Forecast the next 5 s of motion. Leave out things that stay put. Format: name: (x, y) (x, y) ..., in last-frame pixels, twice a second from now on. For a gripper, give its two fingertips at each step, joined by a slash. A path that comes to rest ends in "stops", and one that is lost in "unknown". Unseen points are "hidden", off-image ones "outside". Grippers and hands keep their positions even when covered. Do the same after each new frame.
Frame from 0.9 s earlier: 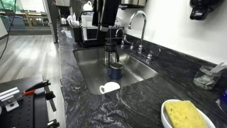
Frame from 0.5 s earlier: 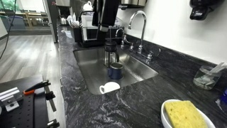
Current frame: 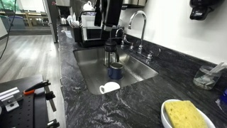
white mug: (111, 91) (111, 91) (111, 91) (111, 91) (111, 91) (111, 91) (111, 91) (111, 91) (113, 91) (113, 91) (110, 83)
gripper: (105, 38)/(98, 27) (117, 49)/(104, 39) (120, 61)/(109, 53) (117, 64)/(108, 56) (107, 73)/(107, 63) (100, 80)/(105, 69) (99, 86)/(105, 75) (100, 92)/(106, 83) (105, 92)/(107, 89) (106, 91)/(107, 90) (103, 84)/(104, 83)

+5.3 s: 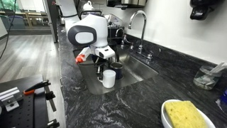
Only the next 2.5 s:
white mug: (108, 79) (101, 73) (96, 70) stops
gripper: (101, 79)/(101, 78) (95, 74)/(94, 72) (91, 73)/(90, 72) (90, 73)/(89, 72) (92, 74)/(86, 70) (97, 75)/(90, 69)

